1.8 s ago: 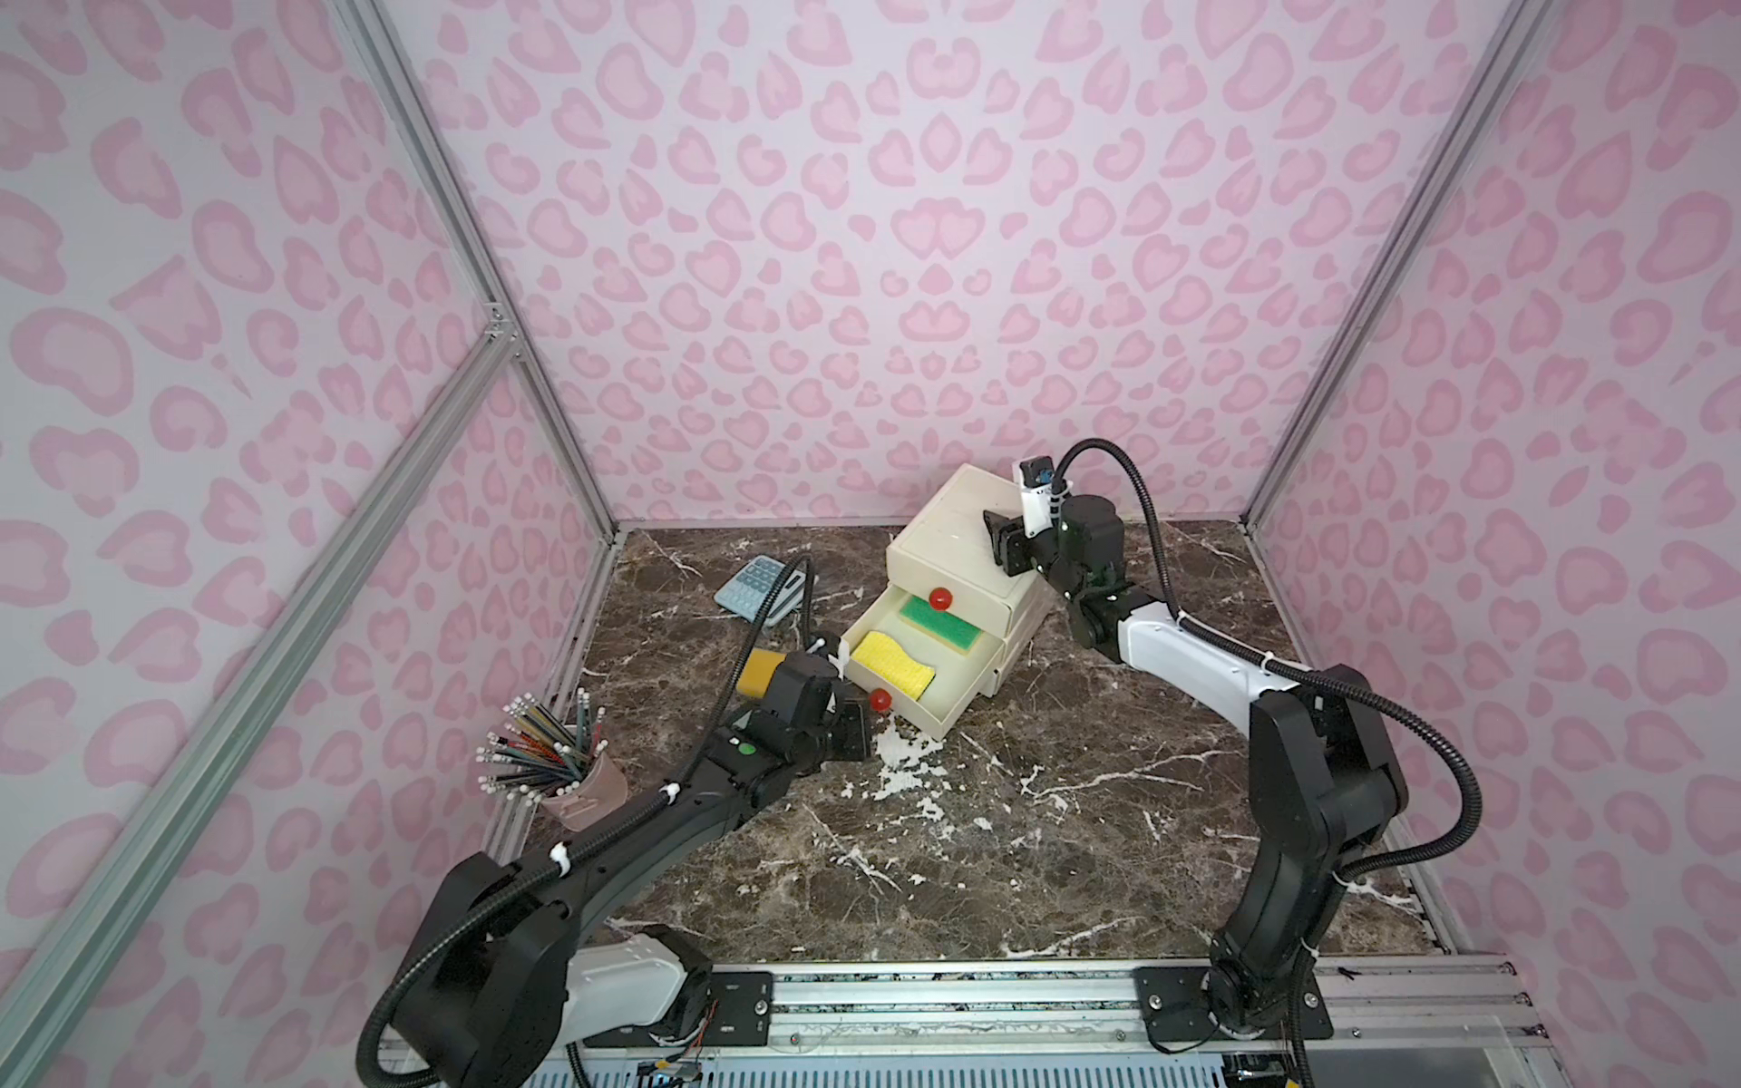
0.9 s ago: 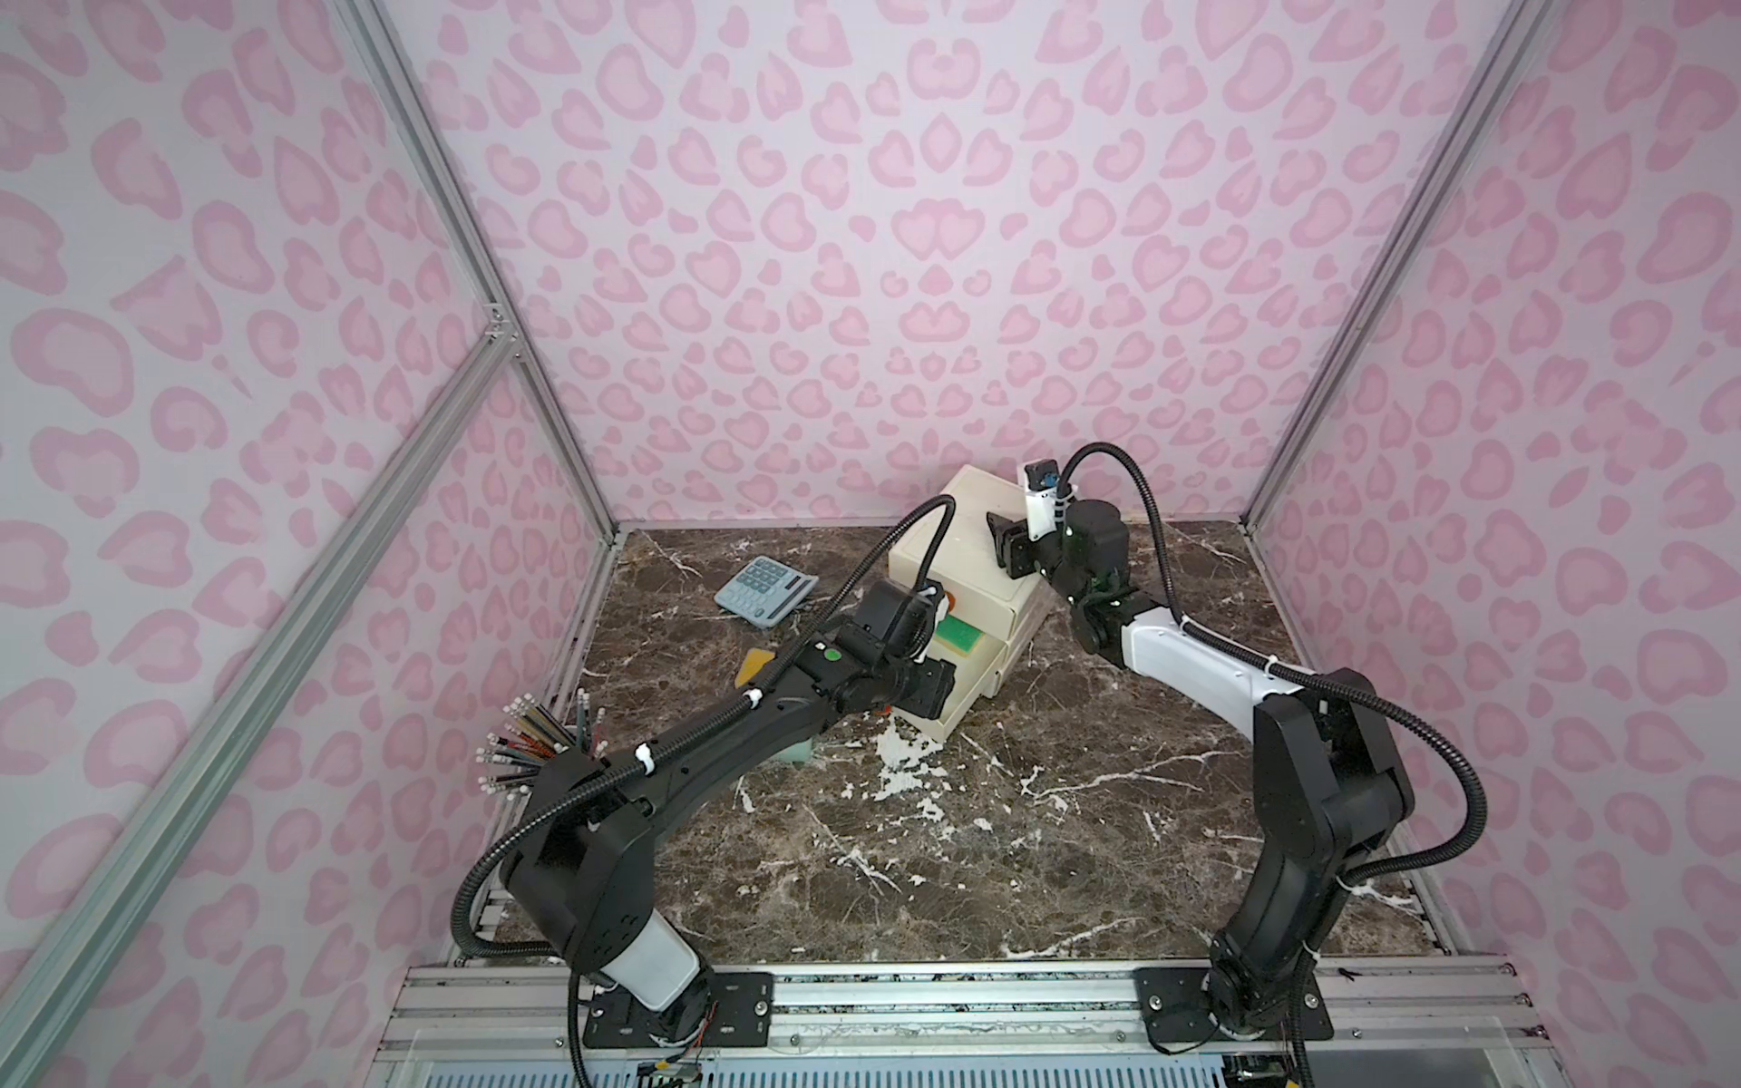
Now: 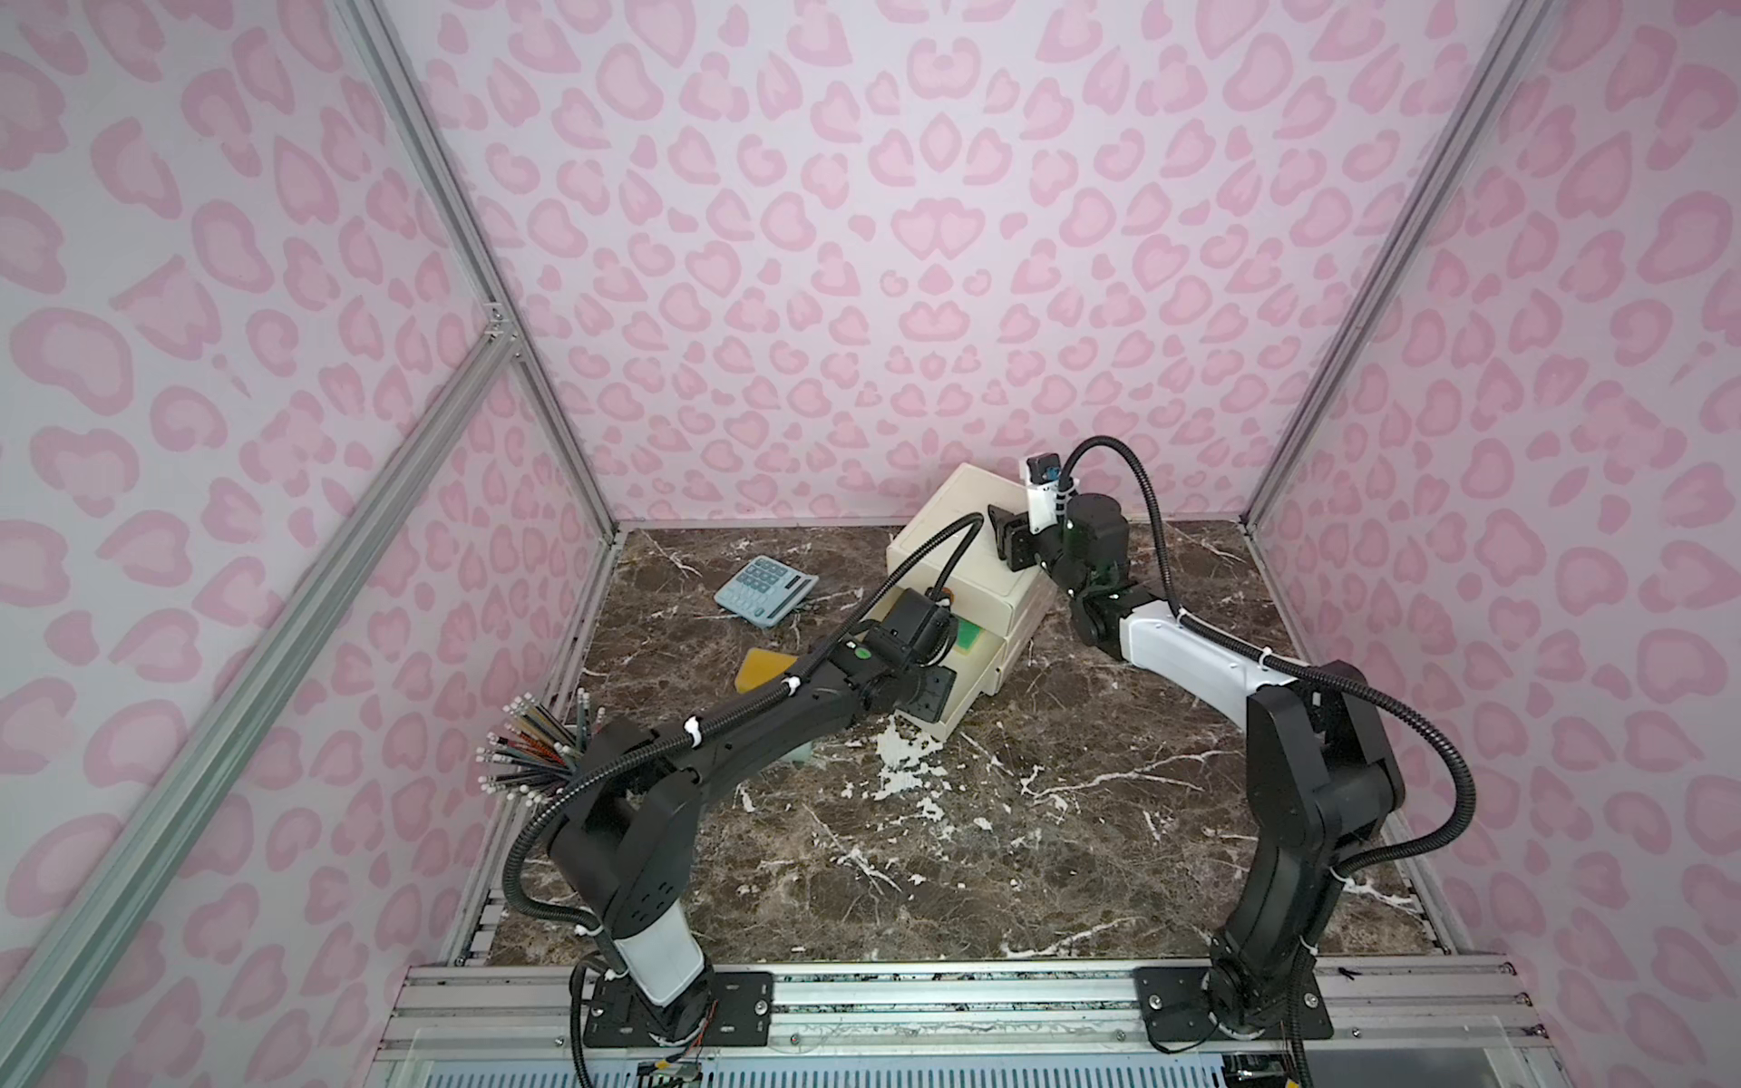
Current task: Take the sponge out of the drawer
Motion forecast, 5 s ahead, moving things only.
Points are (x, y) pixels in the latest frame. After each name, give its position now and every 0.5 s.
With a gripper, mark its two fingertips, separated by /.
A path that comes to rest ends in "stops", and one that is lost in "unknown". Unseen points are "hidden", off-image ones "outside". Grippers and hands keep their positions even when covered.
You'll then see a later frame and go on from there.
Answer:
robot's left gripper: (902, 673)/(941, 690) (898, 676)/(937, 692) (909, 669)/(947, 685) (915, 675)/(945, 689) (925, 675)/(928, 676) (923, 651)/(925, 652) (864, 648)/(867, 648) (802, 725)/(806, 726) (794, 775)/(797, 775) (794, 797)/(796, 796) (791, 800)/(798, 799)

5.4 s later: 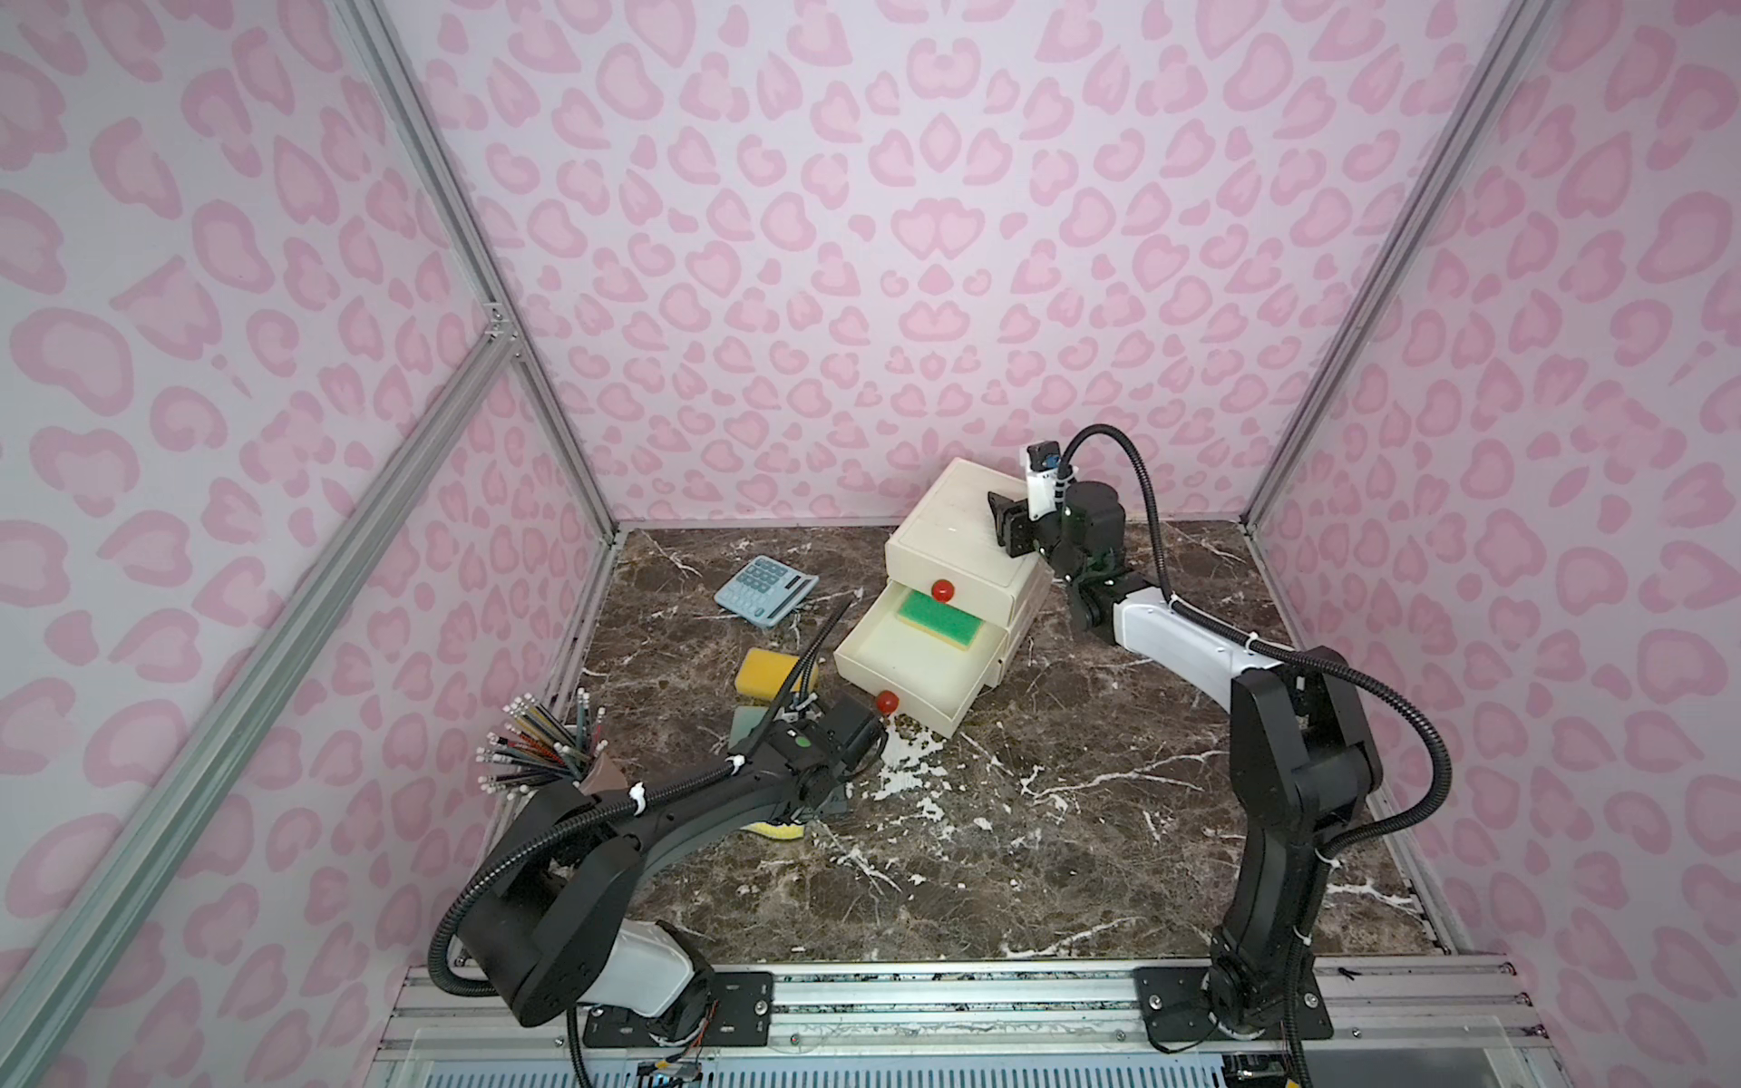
robot's left gripper: (790, 793)/(806, 791) (785, 778)/(824, 775) (814, 755)/(858, 757) (830, 727)/(874, 732) (881, 641)/(923, 647) (903, 627)/(937, 628) (893, 628)/(924, 626) (896, 621)/(924, 619) (905, 611)/(931, 605) (905, 602)/(930, 595) (919, 596)/(923, 595)

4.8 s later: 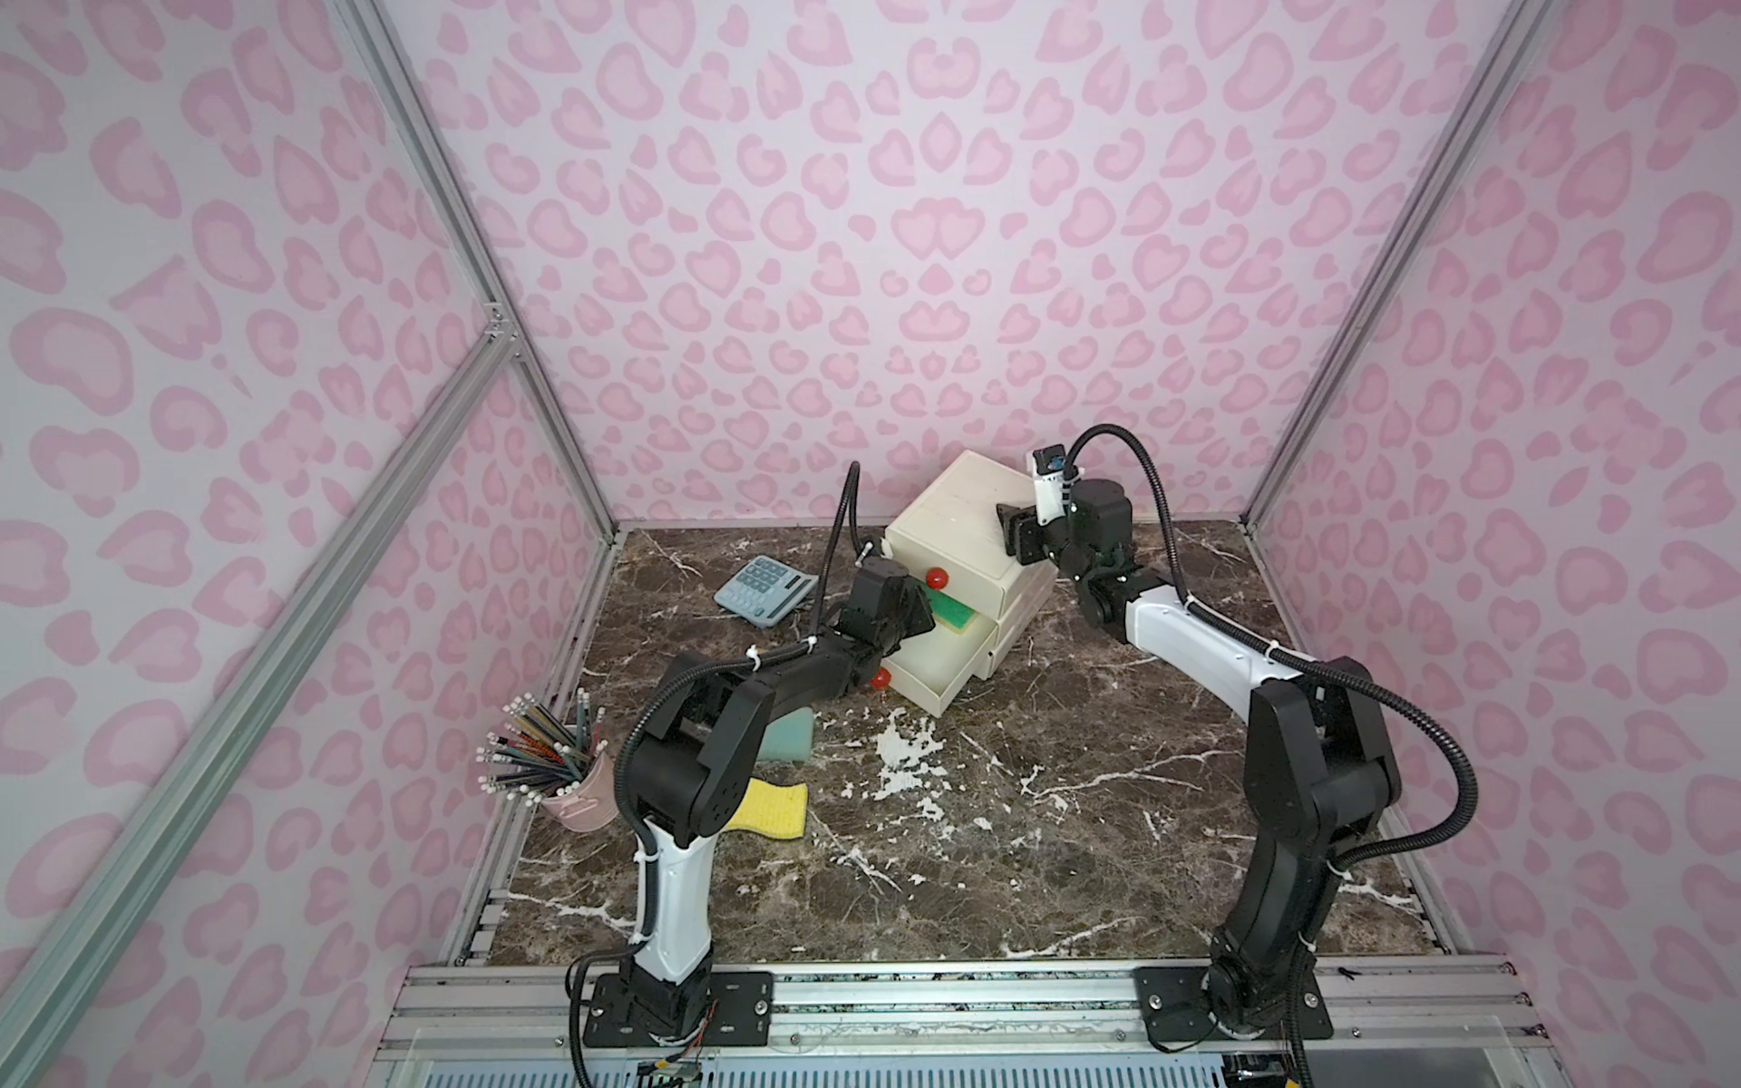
bright green sponge: (936, 604) (940, 608) (928, 609) (906, 607) (852, 634) (789, 728) (789, 792) (841, 759) (880, 741) (887, 745) (884, 756)
robot's left gripper: (912, 599)/(924, 596) (921, 596)/(922, 596) (896, 604)/(897, 604) (872, 603)/(873, 602) (817, 631)/(818, 630) (741, 738)/(742, 737) (731, 811)/(732, 809) (803, 759)/(804, 758) (844, 741)/(845, 741) (851, 746)/(852, 745) (841, 755)/(859, 736)

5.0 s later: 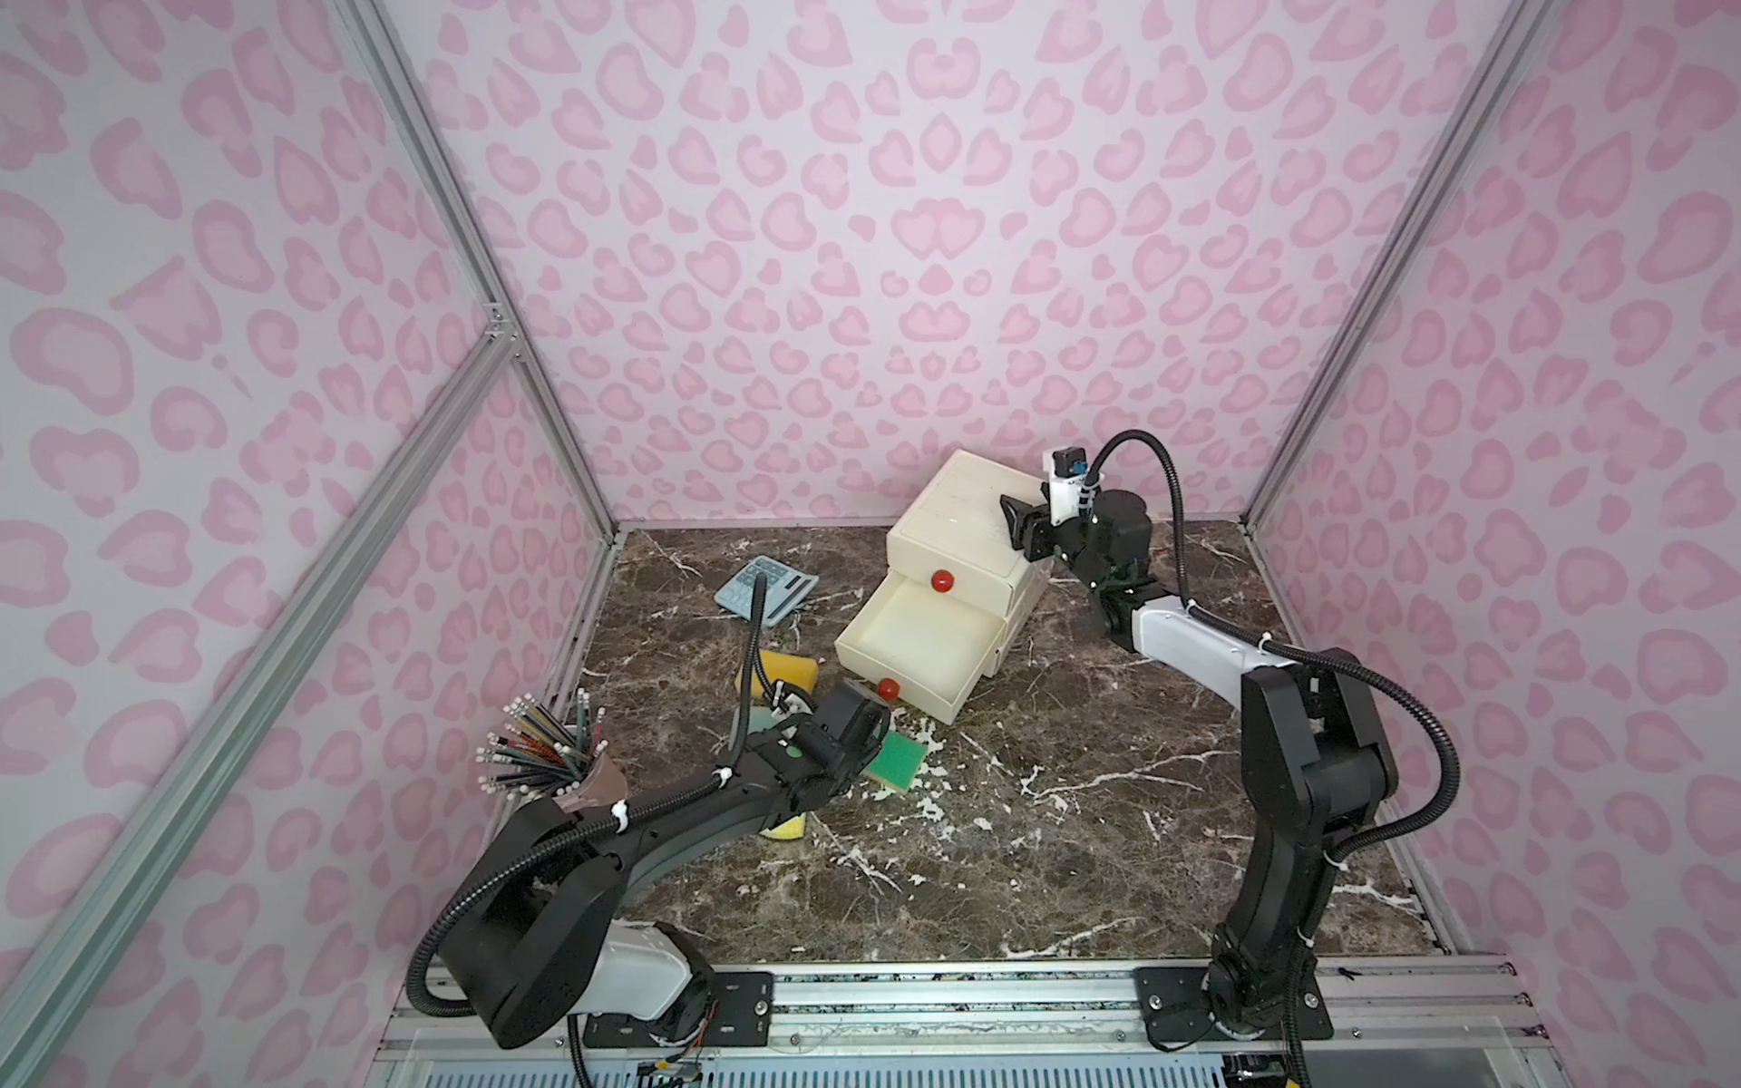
robot's left gripper: (840, 755)/(859, 737) (857, 720)/(879, 715) (844, 730)/(870, 731) (843, 733)/(864, 734) (851, 732)/(860, 732) (837, 734)/(839, 734) (825, 733)/(839, 733) (820, 718)/(838, 718) (840, 719)/(858, 721) (855, 710)/(872, 711) (875, 678)/(891, 680)
robot's right gripper: (1005, 497)/(1043, 486) (1009, 497)/(1047, 487) (1011, 495)/(1049, 485) (1015, 493)/(1053, 484) (1015, 493)/(1053, 484) (1014, 493)/(1053, 484) (1014, 494)/(1052, 484) (1014, 494)/(1053, 484) (1016, 483)/(1059, 473) (1051, 439)/(1105, 433) (1020, 467)/(1062, 459)

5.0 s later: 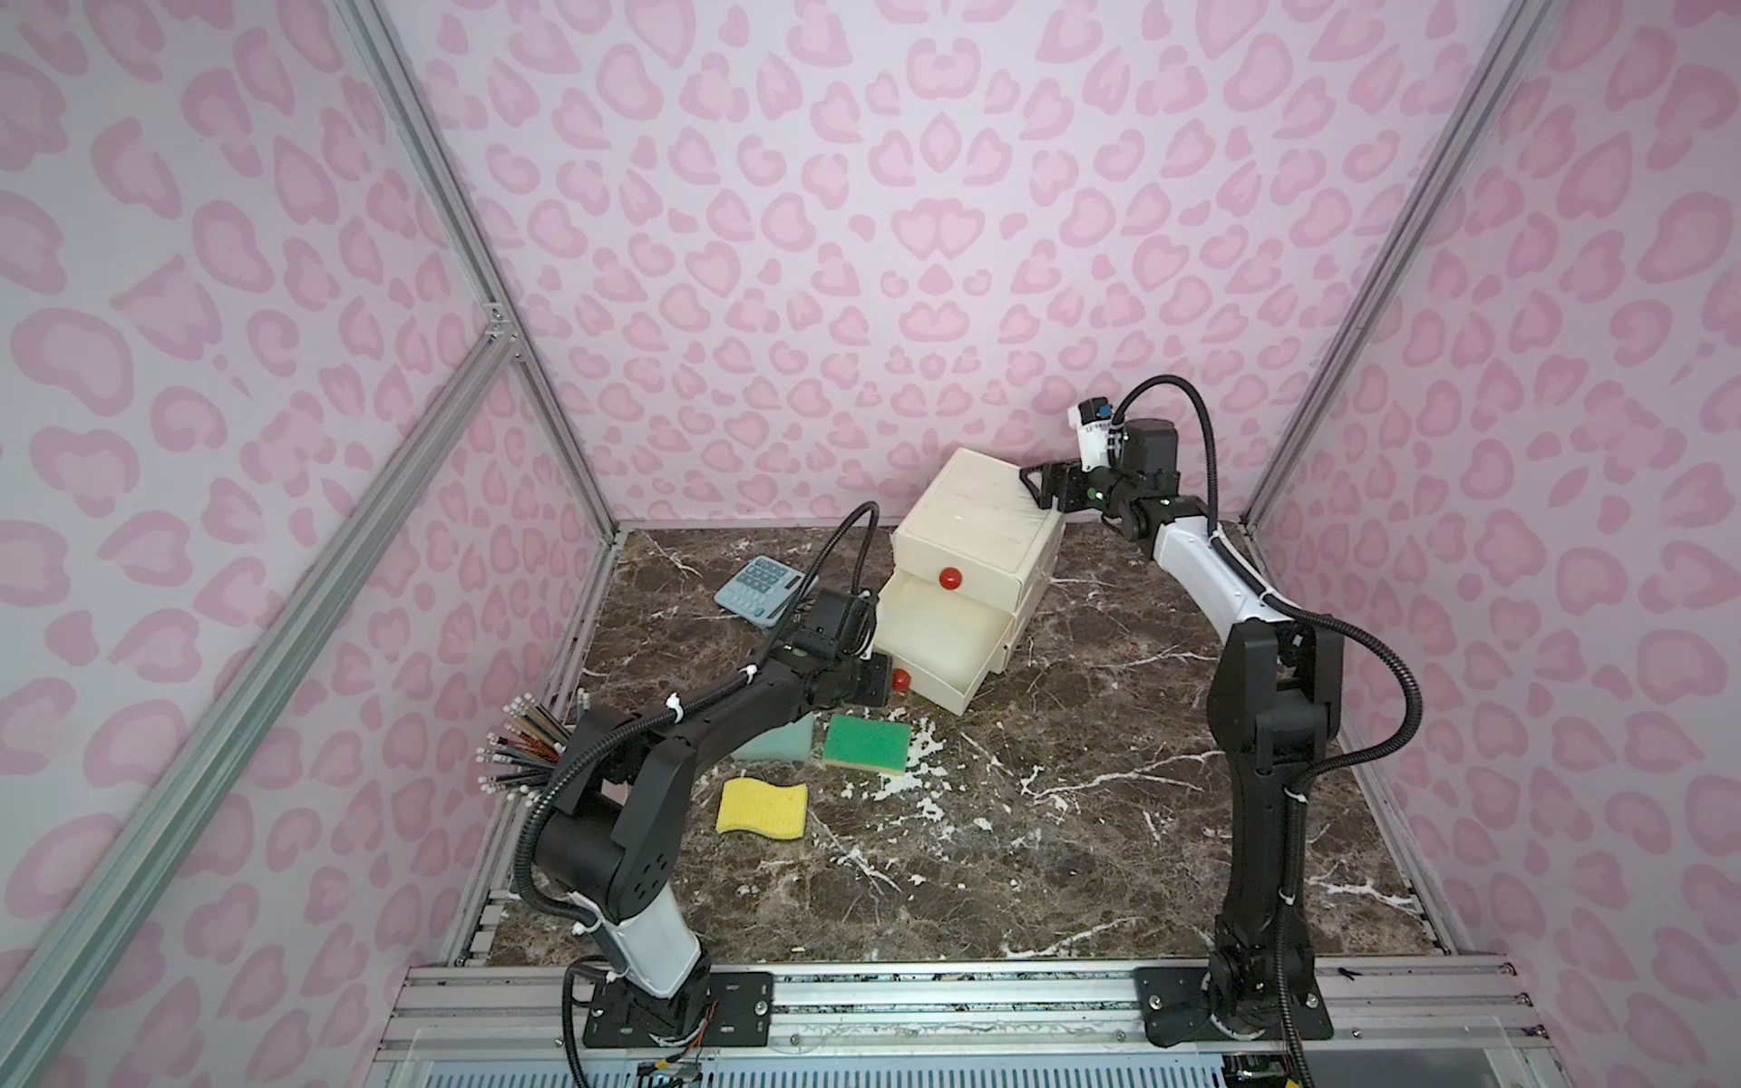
cream drawer cabinet: (979, 555) (985, 555) (993, 555) (1010, 563) (1019, 576) (1020, 584) (1020, 580) stops
cream drawer with red knob: (930, 636) (959, 605) (985, 577) (1008, 575) (1017, 586) (1017, 597) (1017, 592) (1017, 583) stops
cream drawer with red knob: (977, 596) (981, 597) (987, 598) (1005, 604) (1012, 617) (1012, 627) (1014, 624) (1015, 616) stops
robot's left gripper: (874, 678)/(891, 680) (904, 634)/(918, 636) (920, 614)/(933, 614) (941, 606)/(954, 606) (946, 629)/(961, 630) (940, 657)/(964, 660) (956, 663)/(980, 665) (963, 660)/(982, 661) (951, 657)/(962, 657) (950, 643)/(970, 643) (956, 643)/(973, 642)
robot's right gripper: (1020, 467)/(1062, 459) (1010, 486)/(1046, 475) (1020, 489)/(1060, 480) (1035, 496)/(1079, 486) (1050, 505)/(1098, 495) (1059, 501)/(1116, 490) (1029, 516)/(1085, 502) (1015, 528)/(1070, 513) (1010, 514)/(1065, 500) stops

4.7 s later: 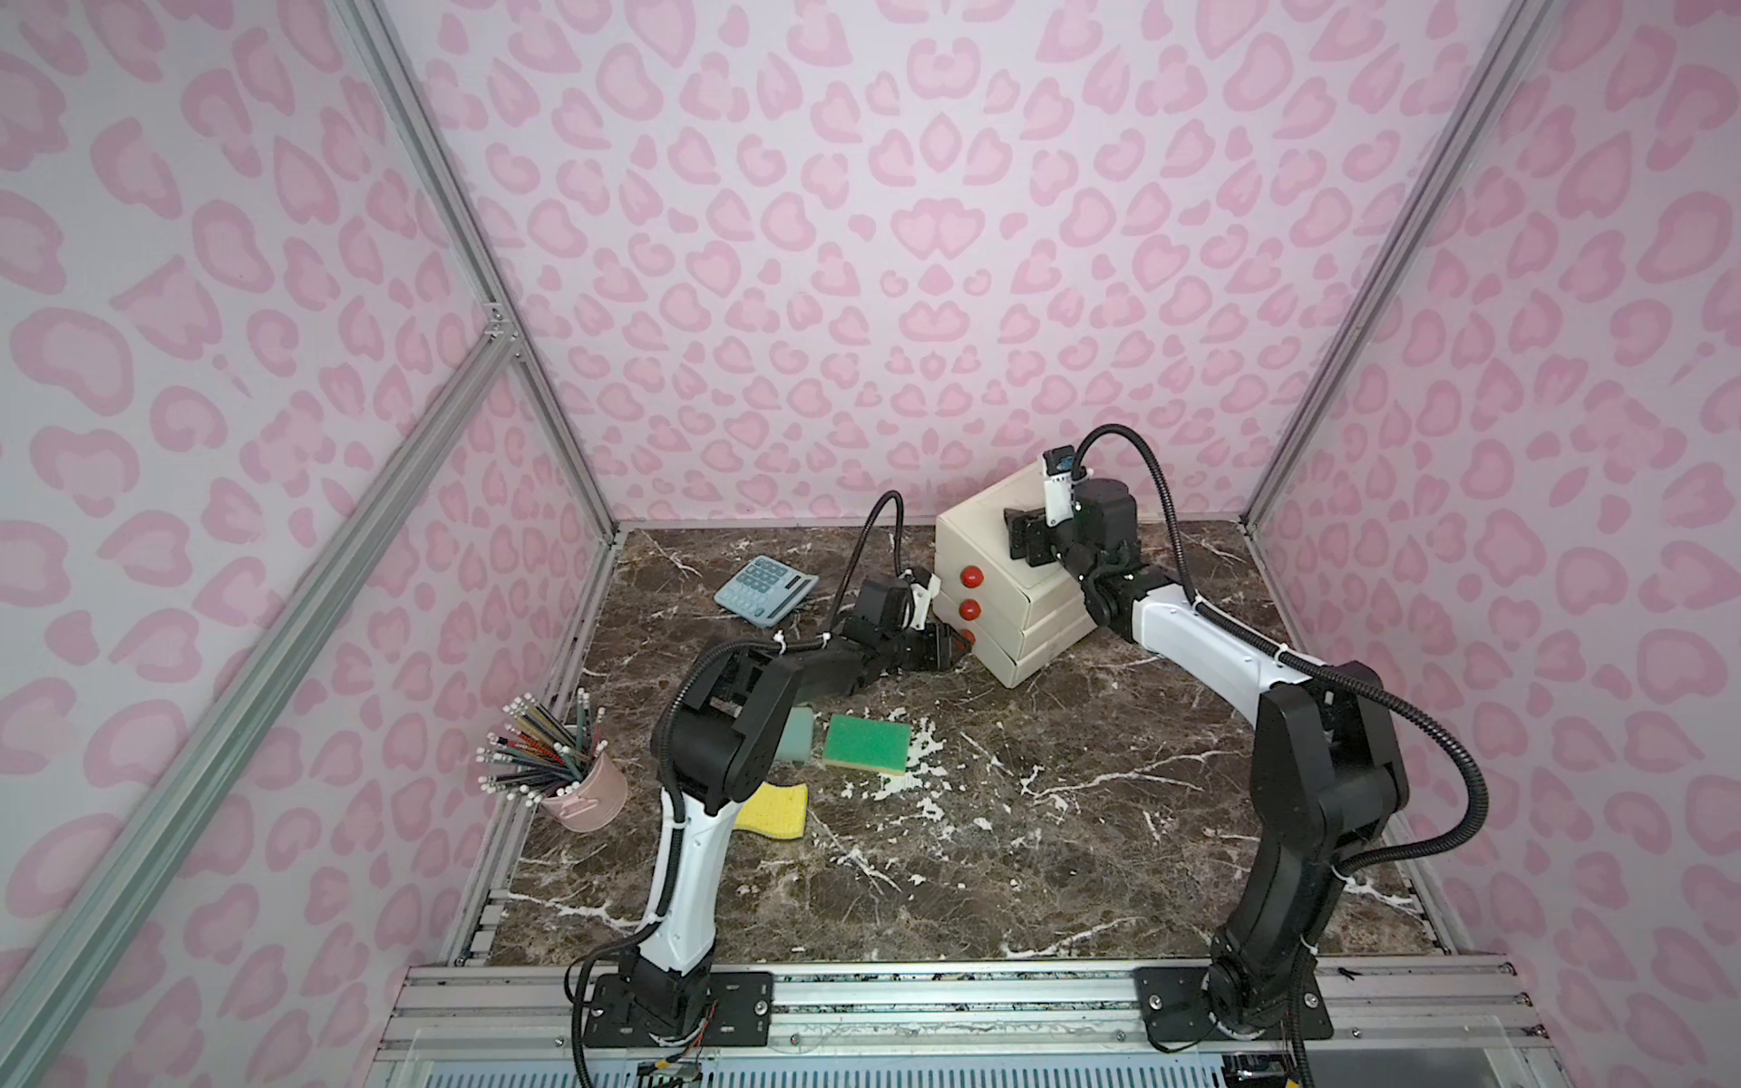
cream drawer cabinet: (1020, 568) (1020, 567) (1020, 566) (1026, 564) (1045, 562) (1054, 574) (1068, 589) (1080, 602) stops
cream drawer with red knob: (1017, 577) (1017, 575) (1017, 574) (1023, 572) (1042, 572) (1049, 589) (1061, 607) (1072, 621) stops
cream drawer with red knob: (1015, 609) (1015, 608) (1008, 612) (994, 625) (995, 631) (1022, 655) (1034, 684) (1037, 711) (1028, 732) (1023, 741) (1020, 745)
pale orange-yellow sponge: hidden hidden hidden (985, 636) (989, 639) (1017, 661) (1027, 691) (1029, 719) (1020, 734) (1012, 747) (1006, 753)
robot's left gripper: (952, 646)/(971, 646) (961, 639)/(977, 638) (961, 639)/(971, 638) (936, 656)/(948, 655) (939, 652)/(951, 652) (971, 685)/(984, 686) (993, 738)/(1007, 741) (985, 761)/(1000, 764) (976, 784)/(992, 788) (956, 792)/(976, 798) (942, 794)/(995, 820)
robot's right gripper: (1009, 511)/(1063, 498) (1008, 508)/(1062, 496) (1009, 507)/(1063, 496) (1028, 499)/(1081, 490) (1058, 504)/(1116, 497) (1032, 522)/(1094, 507) (1052, 548)/(1116, 535) stops

